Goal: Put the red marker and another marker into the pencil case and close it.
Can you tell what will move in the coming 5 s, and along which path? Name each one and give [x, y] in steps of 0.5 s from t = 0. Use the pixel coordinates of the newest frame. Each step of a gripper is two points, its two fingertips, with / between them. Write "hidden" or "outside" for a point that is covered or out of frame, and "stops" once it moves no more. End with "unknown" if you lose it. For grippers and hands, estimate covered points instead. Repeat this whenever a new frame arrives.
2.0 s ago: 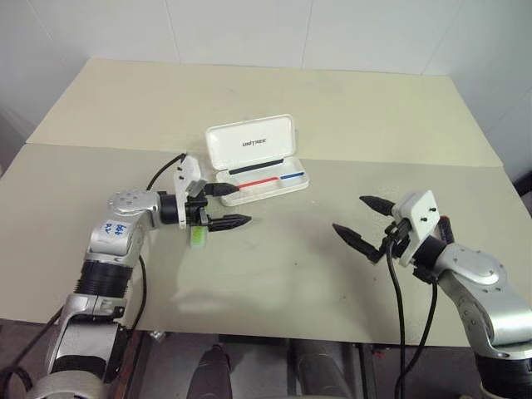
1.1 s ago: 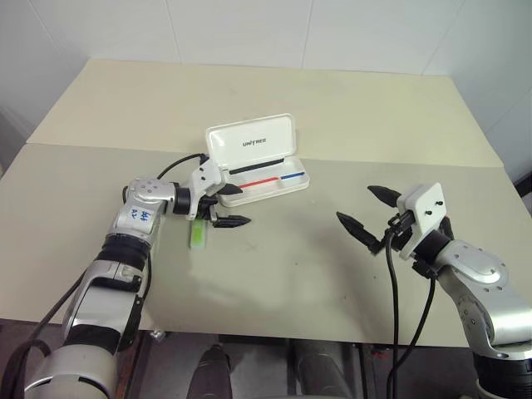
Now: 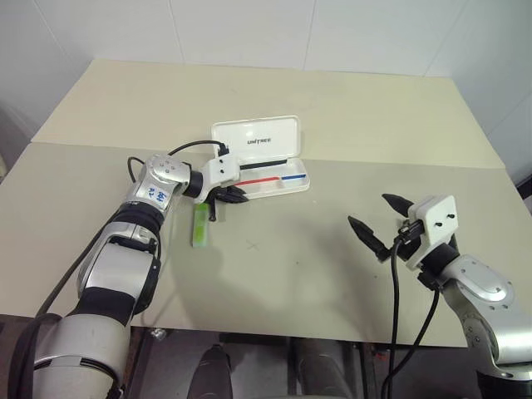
white pencil case: [260, 158] [278, 172] [294, 208] [294, 218] stops
red and black marker: [447, 242] [447, 242] [447, 242] [447, 242] [447, 242] [447, 242] [445, 240] [462, 220] [379, 192] [315, 223] [301, 229]
left gripper: [246, 193]/[249, 199] [254, 210]/[257, 219] [269, 248]/[271, 256] [271, 253]/[272, 264] [282, 252]/[282, 288] [283, 242]/[285, 287] [263, 221]/[266, 263] [250, 209]/[254, 249] [233, 211]/[235, 250] [210, 217]/[214, 254] [208, 217]/[214, 254]
right gripper: [382, 195]/[347, 216] [396, 210]/[364, 234] [423, 216]/[392, 242] [422, 209]/[390, 234] [428, 208]/[394, 231] [464, 224]/[423, 234] [454, 236]/[425, 236] [462, 216]/[450, 218] [375, 185]/[370, 194] [309, 211]/[307, 228] [293, 206]/[292, 236]

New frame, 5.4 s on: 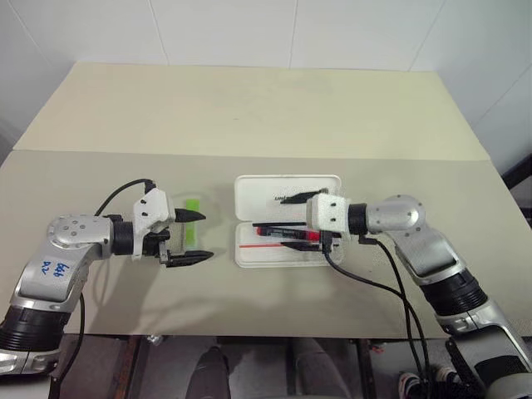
green highlighter: [192, 224] [193, 223] [194, 223] [212, 220] [236, 215] [261, 210] [271, 238] [282, 245] [281, 248] stops
left gripper: [206, 217]/[214, 254] [197, 218]/[211, 236] [186, 228]/[204, 224] [204, 222]/[223, 226] [229, 213]/[242, 225] [255, 204]/[262, 223] [264, 230]/[271, 247] [274, 239]/[282, 254] [281, 230]/[288, 257] [288, 222]/[295, 260] [273, 217]/[275, 261]
right gripper: [280, 202]/[280, 243] [294, 200]/[290, 243] [313, 209]/[309, 252] [321, 211]/[317, 254] [332, 213]/[328, 256] [343, 216]/[338, 258] [345, 220]/[337, 261] [347, 222]/[337, 261] [361, 212]/[346, 246] [376, 202]/[355, 231] [402, 210]/[373, 224]

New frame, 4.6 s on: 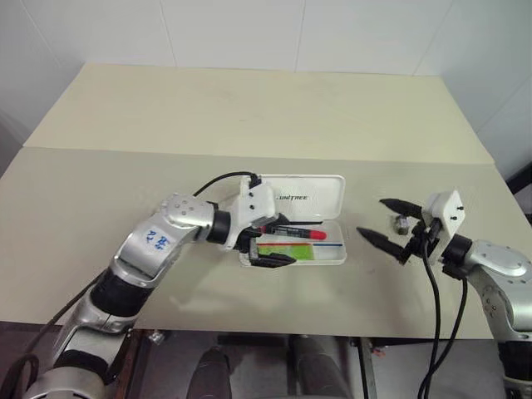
white pencil case: [293, 219] [293, 219] [293, 219] [293, 219] [293, 219] [293, 219] [293, 219] [293, 219] [294, 221] [295, 231] [297, 237]
small gray eraser: [403, 225] [403, 225] [402, 225] [370, 236] [333, 250] [328, 252] [328, 254] [328, 254] [328, 254] [328, 254] hidden
left gripper: [289, 220]/[296, 260] [269, 216]/[270, 262] [242, 202]/[244, 248] [227, 204]/[229, 248] [214, 209]/[215, 253] [214, 209]/[217, 253] [218, 195]/[222, 238] [224, 175]/[226, 192] [232, 171]/[232, 174] [268, 195]/[267, 199] [275, 221]/[275, 226]
right gripper: [379, 200]/[357, 228] [408, 213]/[377, 224] [396, 218]/[387, 219] [365, 228]/[357, 235] [326, 243]/[321, 254] [322, 233]/[318, 259] [336, 209]/[332, 255] [348, 216]/[344, 260] [359, 215]/[351, 258] [373, 218]/[364, 262] [386, 208]/[380, 254]

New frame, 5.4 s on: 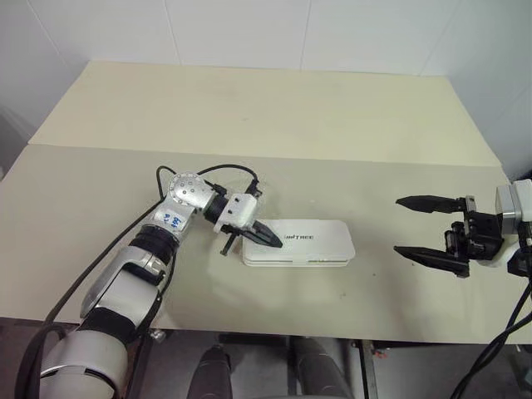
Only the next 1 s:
left gripper: [282, 243]/[281, 247] [294, 229]/[293, 233] [277, 199]/[275, 221]

